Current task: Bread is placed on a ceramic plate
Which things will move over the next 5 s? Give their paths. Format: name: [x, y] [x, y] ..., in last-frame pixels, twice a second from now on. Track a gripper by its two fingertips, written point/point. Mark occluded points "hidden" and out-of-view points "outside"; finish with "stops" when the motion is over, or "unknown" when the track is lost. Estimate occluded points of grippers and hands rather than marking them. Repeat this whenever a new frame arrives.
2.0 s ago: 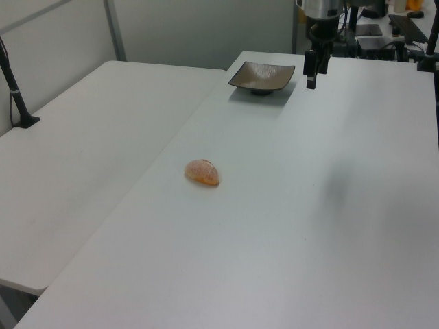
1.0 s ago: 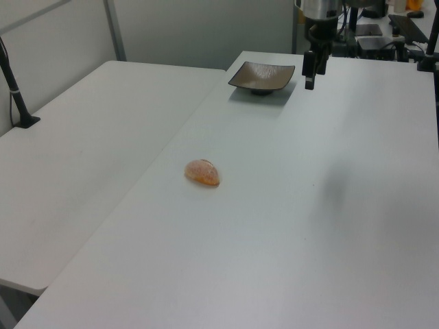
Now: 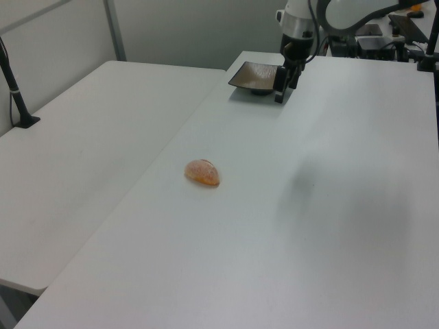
bread roll: [202, 173] [202, 173] [202, 173] [202, 173] [203, 173] [202, 173] [201, 173] [199, 169] [202, 133] [218, 90] [238, 69]
gripper: [291, 89]/[278, 102] [255, 112]/[237, 122] [234, 123]/[214, 132] [218, 141]/[197, 151] [213, 156]/[194, 168] [212, 160]/[193, 173] [207, 166]/[196, 175] [205, 166]/[197, 171] [206, 133]/[198, 138] [223, 83]/[214, 87] [243, 65]/[235, 68]

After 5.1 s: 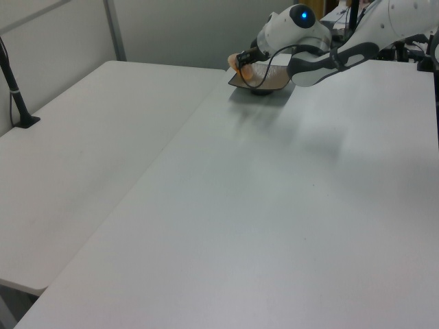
bread roll: [241, 66] [261, 68] [270, 76] [267, 80] stops
gripper: [246, 64]/[238, 66] [267, 64]/[258, 66] [276, 68]/[264, 72] [280, 68]/[260, 74] [280, 61]/[260, 67] [282, 62]/[262, 71] [297, 61]/[279, 73] [320, 54]/[303, 66] [341, 48]/[330, 59] [349, 56]/[342, 68] [342, 61]/[335, 73]

